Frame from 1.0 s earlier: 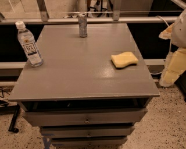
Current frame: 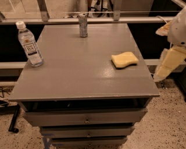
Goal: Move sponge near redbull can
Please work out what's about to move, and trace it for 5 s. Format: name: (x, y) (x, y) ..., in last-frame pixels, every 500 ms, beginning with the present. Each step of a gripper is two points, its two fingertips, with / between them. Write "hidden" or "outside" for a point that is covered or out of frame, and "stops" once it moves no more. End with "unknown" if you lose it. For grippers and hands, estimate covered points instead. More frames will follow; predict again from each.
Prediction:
yellow sponge: (124, 60) (124, 60) (124, 60) (124, 60) (124, 59) (123, 56) (119, 51) (118, 44) (113, 42) (108, 37) (101, 33)
robot gripper: (156, 79)/(157, 33) (148, 69)/(153, 31) (139, 69)/(148, 37) (132, 69)/(142, 43) (127, 67)/(134, 48) (123, 64)/(128, 49) (120, 57)/(124, 44) (120, 50)/(123, 38) (115, 48)/(118, 36) (110, 42)/(112, 31) (103, 38)/(105, 28)

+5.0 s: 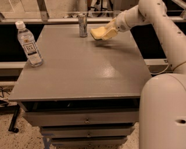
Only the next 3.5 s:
yellow sponge: (101, 33) (98, 33) (96, 33) (97, 30) (98, 32) (99, 35) stops
robot gripper: (103, 38)/(105, 28) (100, 38)/(102, 27) (99, 38)/(101, 27) (99, 36)/(102, 24) (99, 38)/(105, 19) (101, 40)/(110, 16) (110, 38)/(119, 18) (117, 37)/(126, 20)

